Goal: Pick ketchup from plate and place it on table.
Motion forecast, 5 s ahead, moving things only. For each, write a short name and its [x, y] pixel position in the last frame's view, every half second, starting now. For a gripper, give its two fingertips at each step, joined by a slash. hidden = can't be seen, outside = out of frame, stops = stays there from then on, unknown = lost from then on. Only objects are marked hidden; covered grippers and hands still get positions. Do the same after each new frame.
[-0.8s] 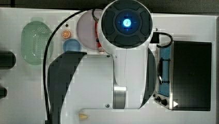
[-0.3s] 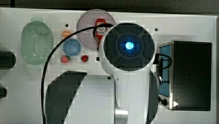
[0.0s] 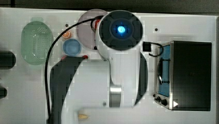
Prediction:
gripper: [120, 63]/[104, 48] [116, 56]/[101, 46] [115, 49]/[99, 45] [111, 41]/[97, 39] [110, 41]/[97, 40] [108, 37]/[98, 36] [106, 37]/[96, 36] [113, 40]/[101, 38] [122, 45]/[109, 39] [123, 69]/[113, 63] [120, 77]/[111, 70]

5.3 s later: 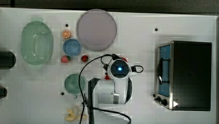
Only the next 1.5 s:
gripper: [121, 78]/[109, 70] [124, 73]/[111, 64] [130, 59]/[115, 45] [134, 66]/[115, 48]

